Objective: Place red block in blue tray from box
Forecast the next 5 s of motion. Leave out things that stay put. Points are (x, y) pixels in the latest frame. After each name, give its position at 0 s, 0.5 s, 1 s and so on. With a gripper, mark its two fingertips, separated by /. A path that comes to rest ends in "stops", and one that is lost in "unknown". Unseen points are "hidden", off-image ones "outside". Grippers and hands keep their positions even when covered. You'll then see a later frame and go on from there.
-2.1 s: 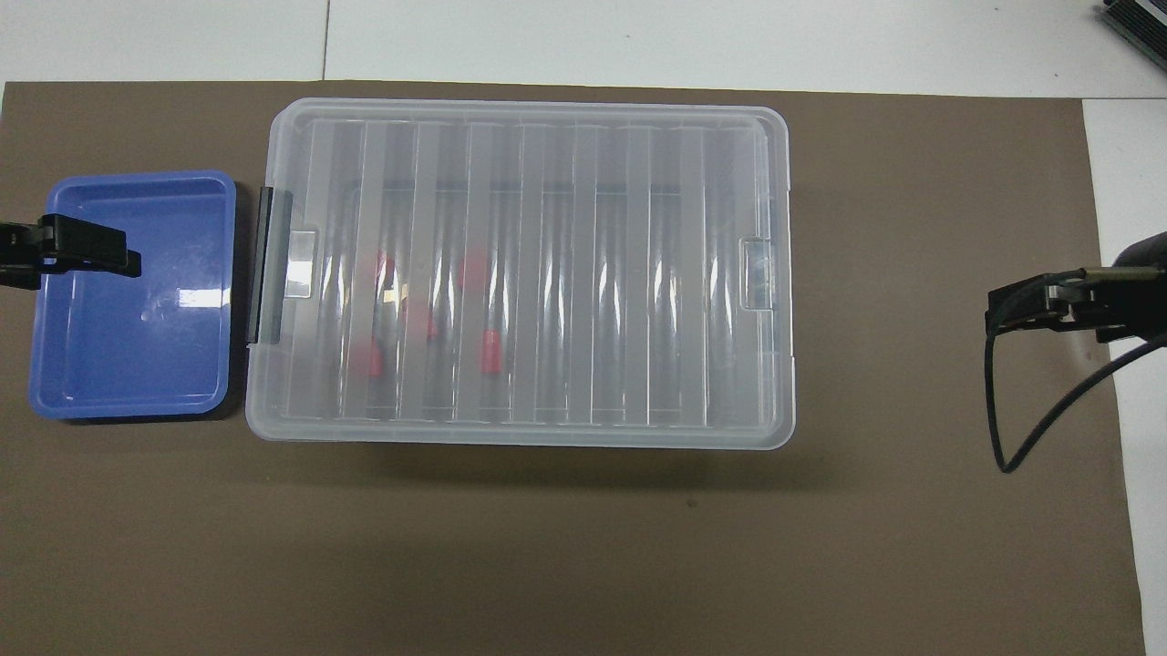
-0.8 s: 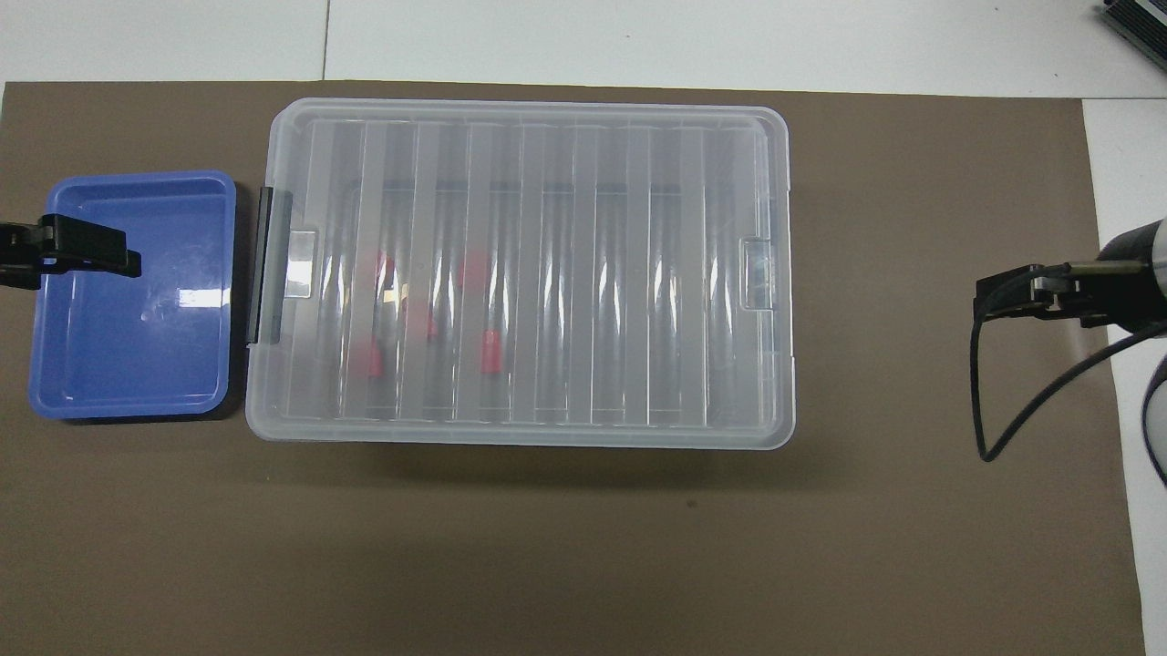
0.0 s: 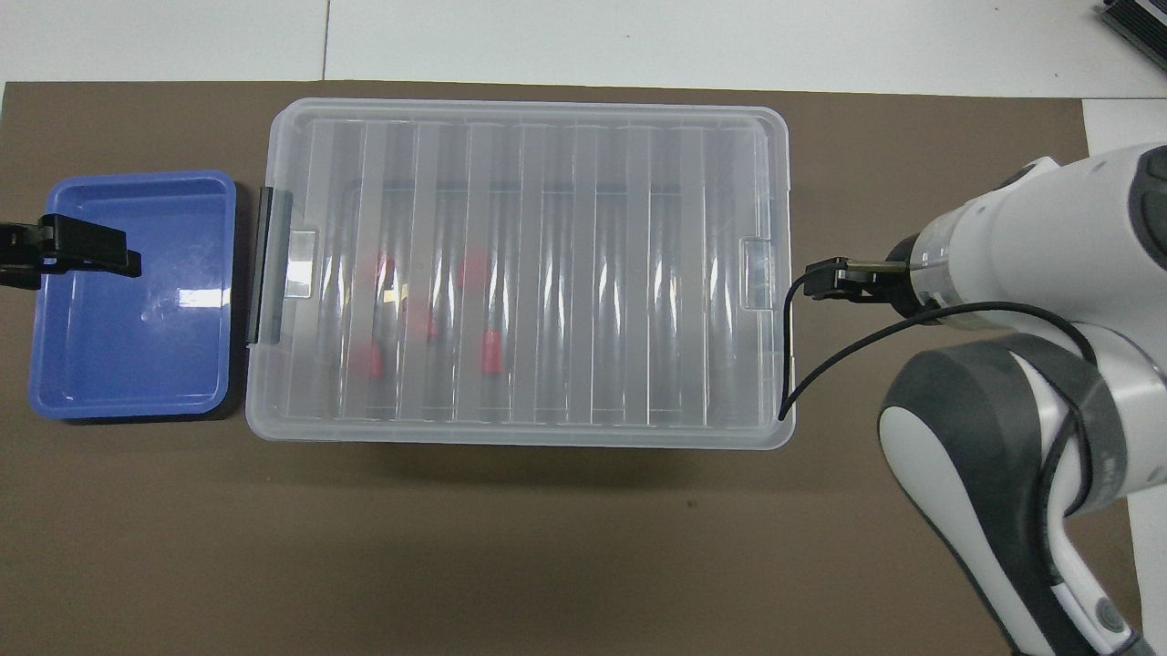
clear plastic box lid: (525, 272) (525, 272) (525, 272) (525, 272) (547, 272) (609, 272) (667, 273) (712, 276) (724, 277) stops
robot's left gripper: (127, 263)/(33, 276) (127, 263)/(33, 276) (127, 263)/(33, 276) (127, 263)/(33, 276) (127, 263)/(33, 276) (127, 263)/(33, 276) (127, 263)/(33, 276) (127, 263)/(33, 276) (136, 236)/(46, 272) (304, 233)/(219, 266) (358, 261)/(284, 288)
robot's right gripper: (905, 297)/(821, 289) (882, 299)/(803, 292) (857, 309)/(780, 305) (841, 322)/(766, 320) (862, 319)/(788, 324) (930, 303)/(858, 318) (983, 301)/(915, 326) (1026, 297)/(965, 337) (1025, 303)/(966, 344) (1042, 321)/(979, 363) (1026, 332)/(940, 349)

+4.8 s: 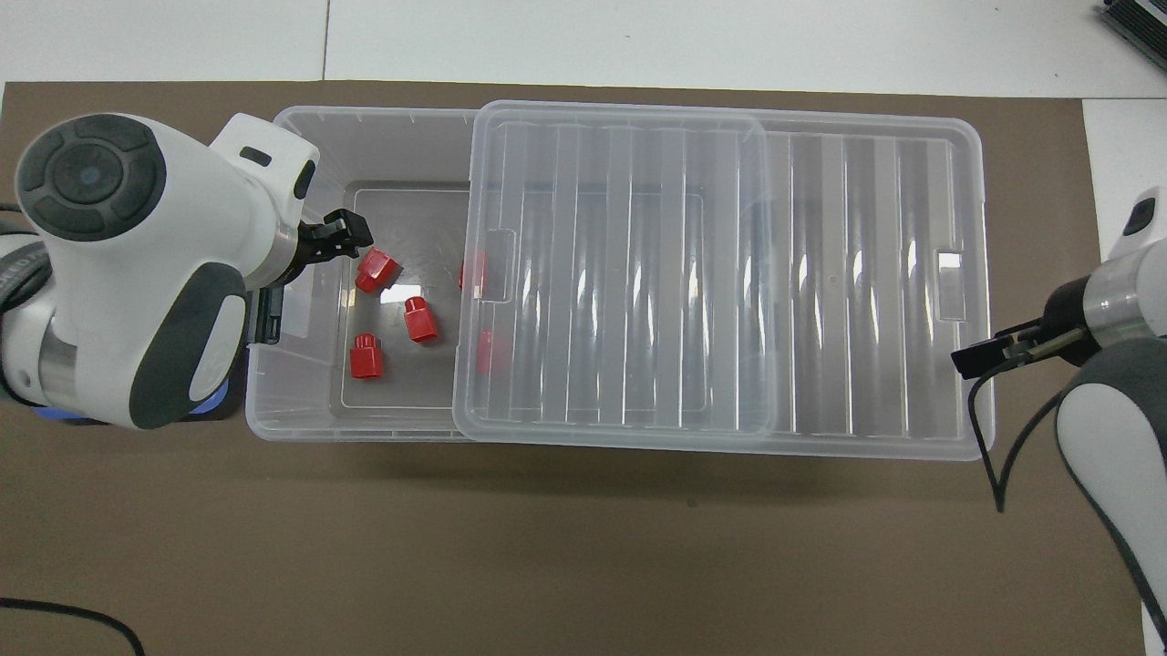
red block: (421, 319) (421, 319) (421, 319) (421, 319) (421, 319) (421, 319) (421, 319) (404, 305) (285, 276) (115, 260) (75, 282)
robot's left gripper: (346, 246)/(267, 275) (382, 289)/(313, 315) (439, 294)/(374, 319) (446, 294)/(385, 319) (446, 297)/(385, 320) (448, 309)/(388, 329) (431, 315)/(409, 323) (420, 308)/(397, 315) (312, 263)/(283, 272) (126, 257)/(92, 258) (69, 279)/(39, 279)
robot's right gripper: (1040, 331)/(962, 360) (1031, 322)/(936, 314) (1075, 310)/(971, 293) (1076, 295)/(972, 278) (1057, 311)/(953, 298) (1068, 316)/(965, 301) (1076, 320)/(974, 305) (1077, 322)/(974, 307) (1089, 329)/(985, 318) (1082, 330)/(990, 320) (1065, 310)/(1052, 308)

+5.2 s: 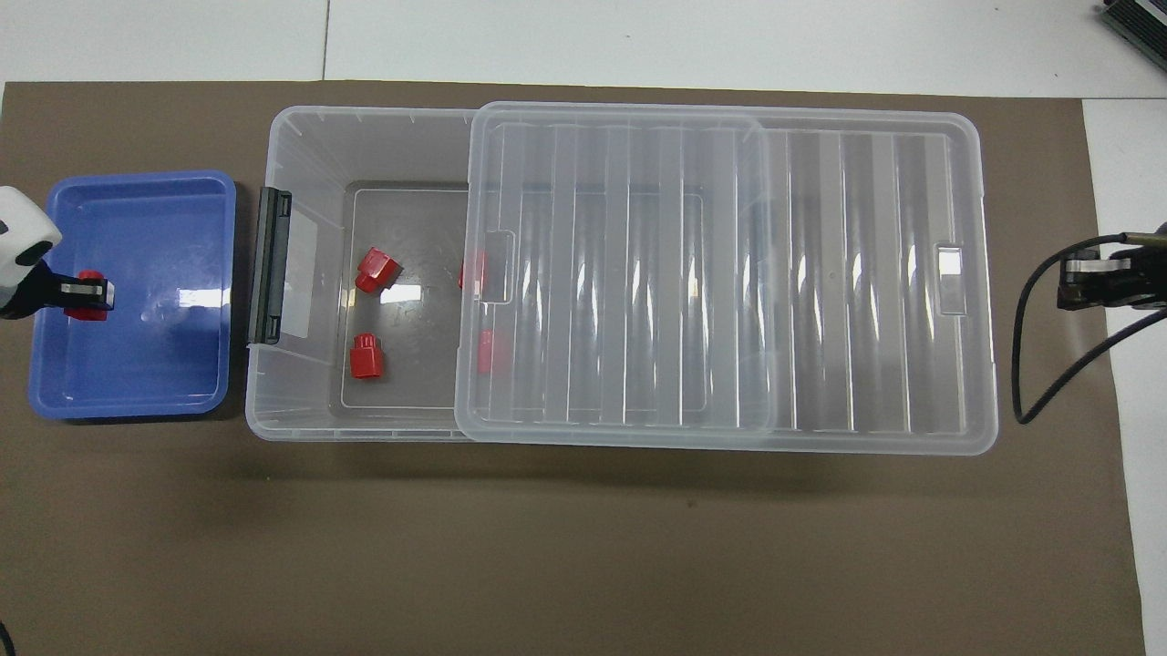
clear plastic box lid: (726, 275) (726, 275) (726, 275) (720, 275) (681, 274) (608, 272) (555, 272) (537, 272) (530, 272) stops
red block: (86, 295) (130, 320) (150, 329) stops
robot's left gripper: (102, 299)/(74, 298) (146, 322)/(120, 321) (161, 329)/(136, 329) (170, 331)/(145, 331) (187, 334)/(126, 333) (104, 296)/(22, 294) (70, 313)/outside (76, 316)/outside (76, 316)/outside (91, 283)/outside (104, 275)/(0, 262)
robot's right gripper: (1068, 297)/(1067, 297) (1039, 242)/(1038, 242) (1020, 216)/(1019, 216) (991, 206)/(991, 206) (939, 207)/(938, 207) (859, 221)/(859, 221) (818, 230)/(817, 231) (803, 234)/(802, 234) stops

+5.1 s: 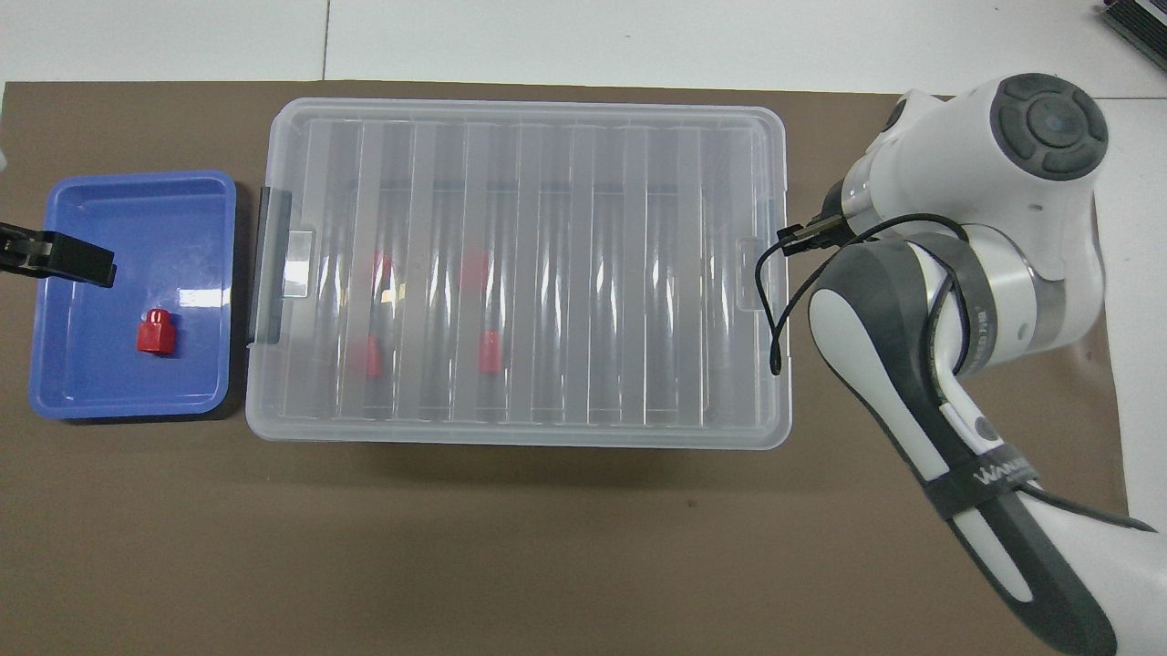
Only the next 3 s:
robot's right gripper: (807, 241)/(806, 241) (912, 264)/(895, 265) (1067, 287)/(975, 278) (1131, 296)/(1027, 285) (1108, 306)/(1004, 299) (1095, 311)/(991, 305) (1094, 315)/(990, 303)

